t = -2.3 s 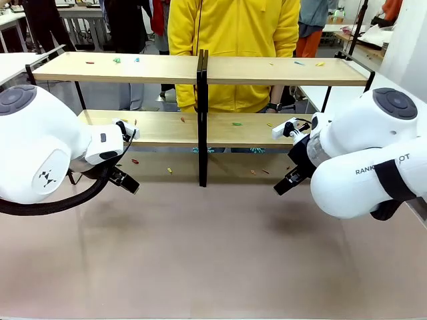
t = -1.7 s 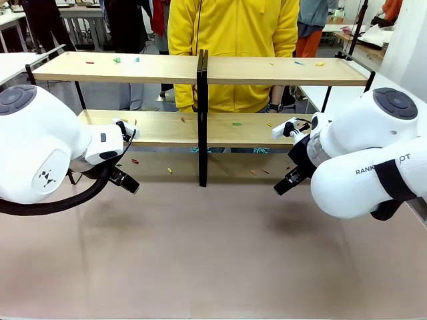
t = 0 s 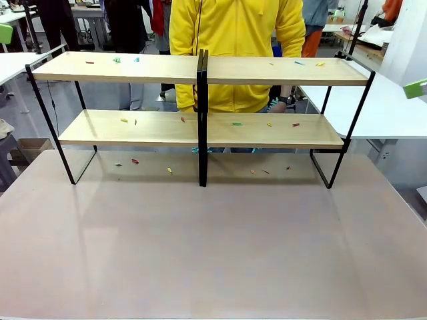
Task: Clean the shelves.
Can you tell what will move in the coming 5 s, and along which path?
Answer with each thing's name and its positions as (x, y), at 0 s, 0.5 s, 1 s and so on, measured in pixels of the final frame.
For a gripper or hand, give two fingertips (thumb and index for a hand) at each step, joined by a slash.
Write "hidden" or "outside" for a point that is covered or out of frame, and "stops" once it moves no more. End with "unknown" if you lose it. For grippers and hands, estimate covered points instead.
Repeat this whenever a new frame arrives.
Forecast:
turquoise microfiber duster: (251, 124) (250, 95) (245, 9) hidden hidden (274, 2) (282, 9) (278, 19) stops
hand on the right: (268, 114)/(266, 125) (270, 87)/(258, 94) (258, 2)/(251, 17) outside outside (272, 2)/(263, 3) (266, 9)/(258, 15) (264, 15)/(255, 23) outside (263, 17)/(254, 25) (263, 18)/(254, 26)
robot's left gripper: (62, 61)/(31, 37) (62, 61)/(31, 37) (7, 33)/outside (27, 53)/outside (32, 57)/(2, 36) (36, 60)/(6, 40) (33, 63)/(3, 45) (34, 64)/(4, 47) (33, 65)/(3, 48) (32, 65)/(3, 49) (32, 58)/(1, 41)
robot's right gripper: outside/(406, 88) outside/(403, 84) outside/(401, 87) (403, 70)/(377, 88) (392, 67)/(364, 81) (392, 63)/(360, 66) (392, 64)/(359, 66) (394, 66)/(361, 67) (394, 72)/(362, 74) (392, 85)/(361, 86) (392, 84)/(360, 87)

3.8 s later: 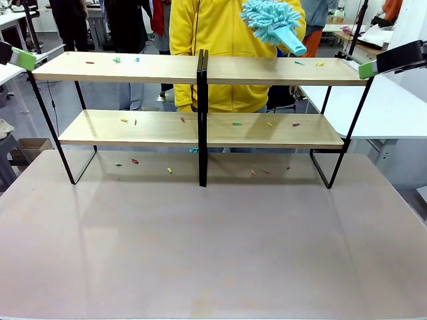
robot's left gripper: (34, 65)/(4, 47) (32, 65)/(2, 49) (33, 65)/(4, 49) (30, 45)/outside (35, 47)/(3, 30) (33, 44)/(1, 27) stops
robot's right gripper: (394, 68)/(361, 70) (393, 82)/(361, 84) (392, 85)/(361, 87) (392, 84)/(361, 87) (392, 84)/(361, 87) (390, 85)/(359, 85) (350, 56)/(335, 30) (322, 49)/(313, 11) (281, 54)/(271, 18) (294, 46)/(285, 8) (286, 41)/(283, 30)

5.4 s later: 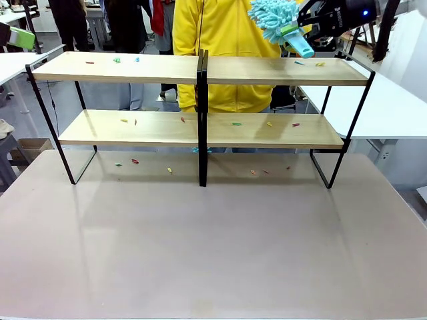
turquoise microfiber duster: (280, 25) (282, 27) (337, 21) hidden hidden hidden (400, 183) (377, 198) (337, 223) (292, 232) (243, 230)
turquoise microfiber duster: (204, 148) (208, 148) (213, 148) (203, 150) (210, 151) (221, 149) (242, 137) (242, 115) (228, 85) (230, 81) (244, 93)
hand on the left: outside outside outside (191, 147)/(187, 152) (191, 149)/(187, 152) outside (241, 104)/(236, 113) (235, 87)/(230, 95) (226, 58)/(220, 65) (230, 52)/(224, 58) (242, 60)/(238, 66)
hand on the right: outside (256, 19)/(247, 25) (283, 129)/(282, 139) (262, 145)/(262, 152) (250, 147)/(253, 153) (244, 129)/(242, 139) (242, 117)/(241, 127) (252, 116)/(251, 126) (270, 122)/(269, 132) outside outside
robot's right gripper: (285, 42)/(283, 38) (286, 47)/(284, 42) (359, 40)/(358, 35) outside outside outside outside outside outside (283, 242)/(281, 244) (253, 245)/(250, 248)

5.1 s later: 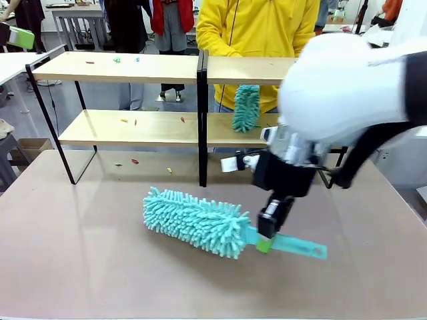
turquoise microfiber duster: (233, 230) (264, 255) (229, 243) (189, 206) (185, 201) (181, 183) (182, 175) (173, 177) (161, 176) (147, 178) (140, 179)
turquoise microfiber duster: (246, 95) (272, 98) (290, 104) hidden (311, 103) (302, 97) hidden hidden hidden hidden hidden
red paper scrap: (135, 161) (135, 161) (135, 161) (135, 161) hidden (135, 161) (135, 161) (135, 161) (133, 161) (125, 162) (113, 164)
yellow paper scrap: (269, 124) hidden hidden hidden hidden (355, 181) stops
hand on the left: (244, 61)/(240, 67) outside (280, 83)/(275, 91) outside outside (289, 90)/(284, 94) outside outside outside outside outside
robot's right gripper: (261, 247)/(258, 249) (321, 283)/(321, 287) (266, 270)/(264, 274) (211, 234)/(207, 236) (205, 222)/(201, 224) (197, 201)/(193, 203) (195, 192)/(191, 193) (184, 199)/(181, 199) (172, 196)/(168, 197) (161, 198)/(157, 198) (154, 199)/(150, 199)

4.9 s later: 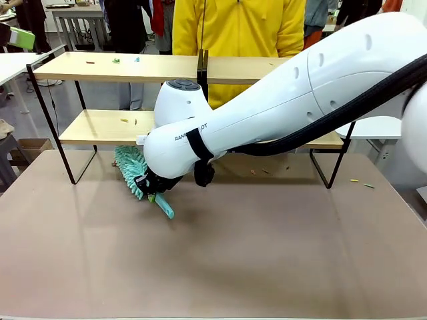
turquoise microfiber duster: (141, 179) (139, 180) (137, 208) (145, 237) (152, 205) (177, 194) (230, 180) (346, 102) (413, 47) (424, 30) (424, 30)
turquoise microfiber duster: hidden (216, 147) (236, 138) hidden hidden (217, 144) hidden (250, 147) (262, 146) (284, 145) (302, 145)
pale green paper scrap: (114, 165) (103, 168) (55, 215) stops
red paper scrap: (115, 163) (105, 167) (72, 223) (90, 289) stops
hand on the left: outside outside outside (213, 49)/(208, 55) (219, 79)/(213, 86) (222, 102)/(216, 108) (230, 109)/(223, 116) (243, 109)/(237, 116) (260, 108)/(254, 116) (278, 108)/(273, 116) (292, 108)/(288, 115)
robot's right gripper: (156, 198)/(152, 199) (157, 199)/(154, 200) (174, 212)/(172, 214) (201, 219)/(202, 221) (193, 203)/(193, 205) (222, 210)/(221, 213) (282, 213)/(282, 216) (367, 151)/(367, 153) outside stops

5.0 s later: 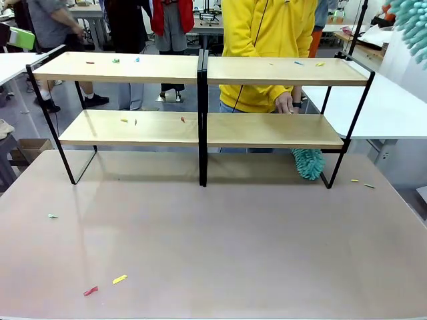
turquoise microfiber duster: (424, 30) (424, 30) (381, 37) (348, 42) (321, 45) (294, 48) (288, 52) (296, 56) (332, 52) (352, 24) (332, 30)
turquoise microfiber duster: (302, 145) (306, 139) (294, 129) hidden hidden hidden hidden (177, 91) (175, 69) (185, 90) (141, 92)
small yellow paper scrap: (271, 64) (271, 64) (271, 64) hidden hidden hidden hidden hidden hidden (328, 160) (324, 157)
blue paper scrap: (300, 63) (300, 63) (300, 63) hidden hidden hidden hidden hidden hidden (323, 171) (324, 173)
yellow paper scrap: (320, 64) (320, 64) hidden hidden hidden hidden hidden (320, 64) hidden (314, 176) (314, 176)
hand on the left: (292, 108)/(288, 115) (292, 104)/(290, 113) (274, 98)/(272, 106) (252, 106)/(250, 113) (227, 124)/(224, 129) (203, 141)/(198, 145) (185, 115)/(180, 120) (171, 59)/(167, 67) (170, 39)/(163, 45) (175, 53)/(168, 59) (153, 55)/(143, 57)
hand on the right: (291, 127)/(291, 137) (290, 127)/(290, 137) (290, 127)/(290, 137) (286, 131)/(286, 140) (279, 138)/(281, 145) (272, 145)/(276, 150) (271, 145)/(273, 151) (273, 142)/(270, 151) (286, 133)/(284, 143) (269, 133)/(268, 143) (266, 133)/(265, 143)
robot's right gripper: outside outside outside (366, 77)/(361, 77) (358, 82)/(352, 81) (301, 61)/(295, 60) (285, 76)/(280, 75) (302, 71)/(296, 70) (341, 63)/(335, 61) (354, 38)/(348, 36) (340, 46)/(335, 42)

